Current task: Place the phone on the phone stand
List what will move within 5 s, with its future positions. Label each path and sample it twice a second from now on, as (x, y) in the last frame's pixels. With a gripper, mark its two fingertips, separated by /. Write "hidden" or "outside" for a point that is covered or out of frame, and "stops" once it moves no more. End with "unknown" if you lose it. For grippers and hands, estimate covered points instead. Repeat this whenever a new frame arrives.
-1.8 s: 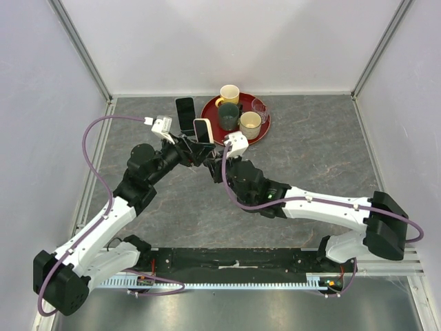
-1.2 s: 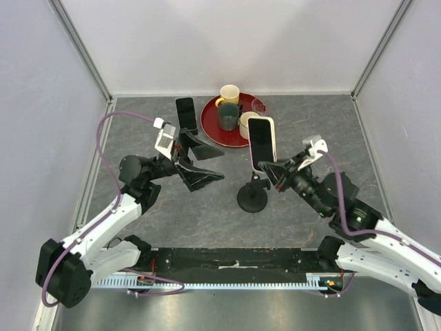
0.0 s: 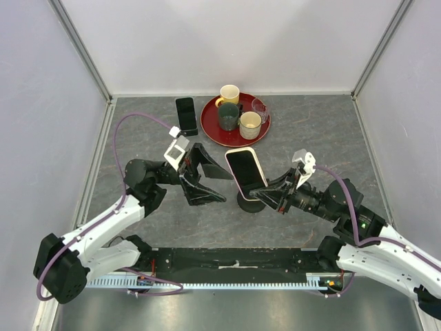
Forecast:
phone in cream case: (247, 174) (239, 180) (234, 185) (232, 184) (227, 171) (225, 170) (226, 171) (228, 173) (230, 177) (241, 193) (253, 201)
robot's left gripper: (233, 177)/(226, 197) (233, 166)/(230, 185) (233, 170)/(230, 180) (232, 174)/(232, 176) (220, 158)/(220, 160) (221, 157)/(221, 159) (223, 160)/(224, 161) (224, 162)/(225, 163) (225, 163)/(226, 165) (237, 180)/(237, 183) (256, 195)/(255, 198)
robot's right gripper: (251, 190)/(251, 189) (244, 197)/(244, 196) (239, 199)/(239, 198) (238, 200)/(240, 194) (259, 192)/(274, 181) (267, 190)/(276, 186) (266, 187)/(274, 183) (267, 185)/(272, 182) (266, 184)/(270, 182) (267, 181)/(268, 181) (263, 183)/(264, 182)

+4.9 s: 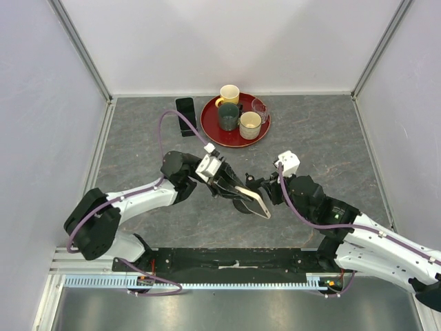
phone in cream case: (252, 202) (260, 194) (258, 190) (259, 186) (261, 166) (239, 158) (226, 181) (210, 183) (194, 167) (190, 163) (189, 163)
black round-base phone stand: (249, 195) (249, 196) (249, 196) (249, 193) (249, 181) (233, 171) (225, 187) (210, 193) (195, 179) (192, 176) (192, 176)
robot's left gripper: (254, 196)/(253, 199) (262, 188)/(261, 191) (261, 184)/(260, 186) (264, 177)/(264, 179) (262, 158)/(264, 159) (240, 150)/(242, 150) (223, 176)/(225, 178) (207, 178)/(209, 180) (188, 158)/(190, 159) (166, 142)/(186, 149) (160, 166)/(175, 152)
robot's right gripper: (263, 182)/(264, 182) (264, 182)/(265, 182) (264, 182)/(265, 182) (267, 178)/(268, 177) (260, 184)/(260, 184) (266, 184)/(266, 184) (244, 190)/(257, 182) (227, 199)/(238, 183) (233, 210)/(242, 194) (234, 219)/(240, 201) (237, 219)/(243, 201)

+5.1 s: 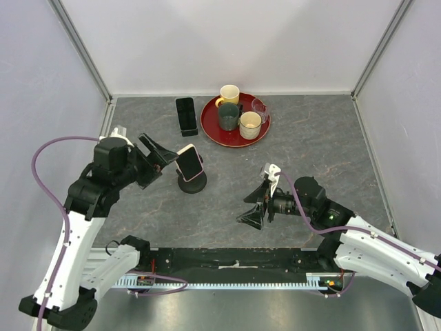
phone in cream case: (189, 163) (189, 163) (189, 163) (188, 163) (186, 163) (184, 169) (184, 169) (185, 168) (177, 161) (160, 145) (159, 119)
black round-base phone stand: (192, 176) (192, 176) (192, 176) (192, 176) (191, 176) (191, 182) (191, 182) (191, 182) (183, 176) (166, 163) (167, 135)
robot's left gripper: (162, 171)/(177, 155) (189, 170)/(208, 152) (186, 167)/(205, 150) (177, 164)/(197, 147) (171, 165)/(193, 151) (162, 167)/(187, 157) (167, 166)/(192, 162) (170, 160)/(194, 160) (170, 154)/(191, 155) (145, 133)/(166, 132) (144, 107)/(163, 105)

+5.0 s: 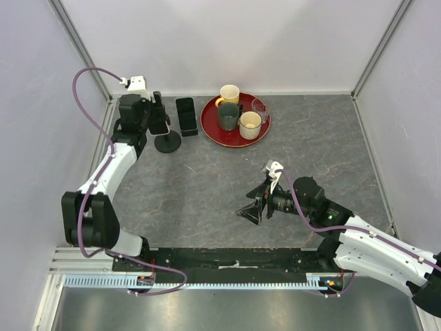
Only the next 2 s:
phone in cream case: (158, 119) (159, 110) stops
black round-base phone stand: (167, 135) (167, 128) stops
robot's left gripper: (144, 108)/(163, 106) (146, 96)/(165, 95) (144, 94)/(164, 92) (142, 97)/(162, 92) (135, 97)/(157, 91)
robot's right gripper: (237, 211)/(246, 195) (237, 211)/(246, 195) (237, 211)/(247, 195) (238, 209)/(249, 194) (262, 189)/(284, 184)

